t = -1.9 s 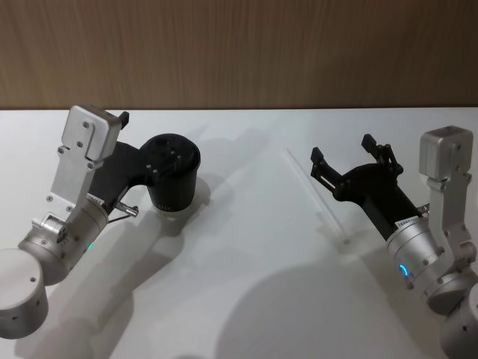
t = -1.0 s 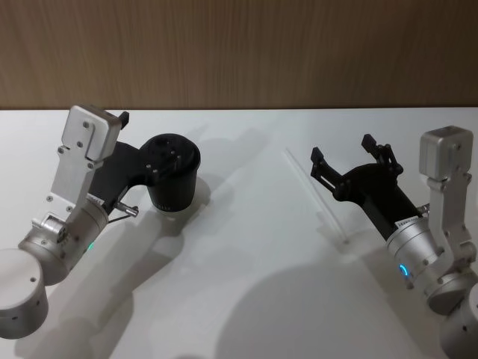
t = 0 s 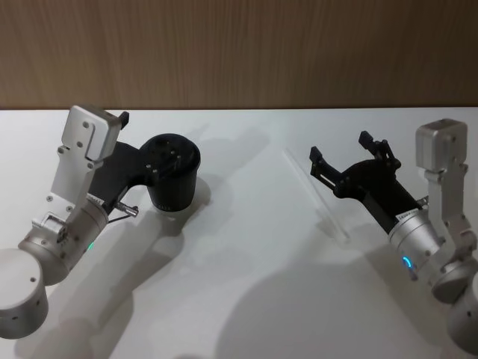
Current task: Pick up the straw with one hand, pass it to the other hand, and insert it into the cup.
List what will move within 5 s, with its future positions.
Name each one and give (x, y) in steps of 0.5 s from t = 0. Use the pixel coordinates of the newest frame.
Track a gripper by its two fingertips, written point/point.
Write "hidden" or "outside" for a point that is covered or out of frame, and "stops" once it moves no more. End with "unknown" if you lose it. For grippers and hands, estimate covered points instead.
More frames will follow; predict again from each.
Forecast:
white translucent straw: (316, 193) (316, 193) (316, 193) (316, 193) (316, 193) (316, 193) (316, 193) (316, 193) (316, 193) (315, 192) (314, 172)
robot's right gripper: (315, 151)/(363, 135) (318, 160)/(360, 140) (332, 177)/(372, 158) (334, 197)/(375, 179) (327, 203)/(368, 185) (319, 210)/(361, 192) (316, 217)/(358, 199) (320, 218)/(350, 205) (329, 218)/(340, 213) (336, 218)/(337, 217) (336, 198)/(337, 198)

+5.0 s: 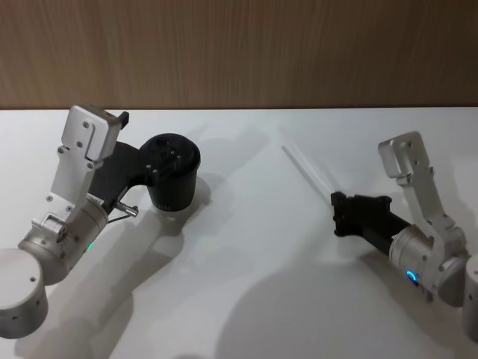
white translucent straw: (314, 172) (308, 113) (295, 64) (282, 52) (269, 55) (259, 60) (254, 63) stops
robot's left gripper: (127, 115)/(176, 141) (127, 115)/(176, 141) (128, 111)/(179, 136) (134, 101)/(184, 125) (145, 90)/(191, 111) (155, 82)/(195, 100) (169, 79)/(203, 94) (189, 70)/(217, 87) (206, 62)/(227, 77) (214, 52)/(233, 62) (223, 42)/(241, 48)
robot's right gripper: (336, 198)/(337, 198) (334, 148)/(335, 147) (321, 104)/(323, 104) (308, 96)/(309, 95) (296, 103)/(298, 102) (286, 109)/(288, 108) (283, 111)/(285, 110) stops

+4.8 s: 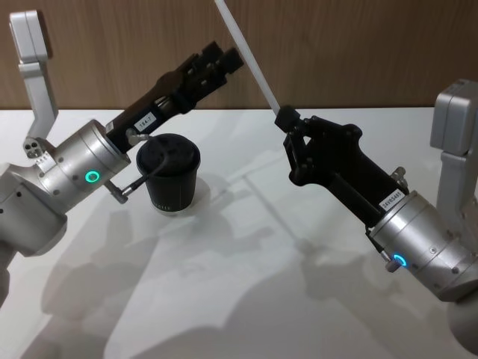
white translucent straw: (252, 64) (252, 64) (252, 64) (252, 64) (252, 64) (251, 64) (248, 63) (239, 62) (209, 56) (173, 45) (147, 37)
robot's left gripper: (219, 45)/(238, 53) (230, 39)/(247, 45) (241, 37)/(258, 41) (249, 31)/(263, 34) (252, 28)/(259, 30) (252, 30)/(253, 31) (251, 32)/(252, 32) (242, 30)/(243, 30) (212, 22)/(214, 23) (176, 10)/(177, 11) (147, 1)/(149, 2)
robot's right gripper: (282, 112)/(283, 111) (282, 112)/(283, 111) (282, 112)/(283, 111) (282, 112)/(283, 111) (282, 112)/(283, 111) (282, 112)/(283, 111) (276, 113)/(285, 107) (262, 117)/(294, 99) (254, 124)/(304, 95) stops

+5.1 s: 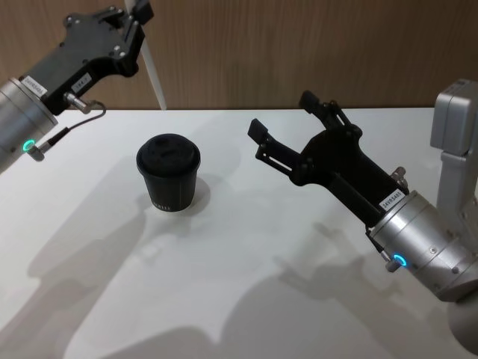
white translucent straw: (142, 36) (140, 47) (141, 55) (144, 62) (145, 67) (146, 70) (147, 75) (149, 82) (150, 108) (151, 128) (150, 130)
robot's left gripper: (144, 1)/(146, 2) (141, 17)/(143, 18) (144, 28)/(146, 29) (148, 36)/(149, 37) (149, 42)/(151, 42) (150, 48)/(152, 48) (152, 54)/(153, 54) (155, 65)/(156, 65) (156, 74)/(167, 79) (149, 81)/(179, 97) (124, 92)/(170, 116)
robot's right gripper: (254, 124)/(304, 95) (254, 124)/(304, 95) (254, 124)/(304, 95) (254, 124)/(304, 95) (254, 124)/(304, 95) (254, 124)/(304, 95) (254, 124)/(304, 95) (254, 124)/(304, 95) (254, 124)/(304, 95) (253, 124)/(304, 96) (243, 132)/(293, 101)

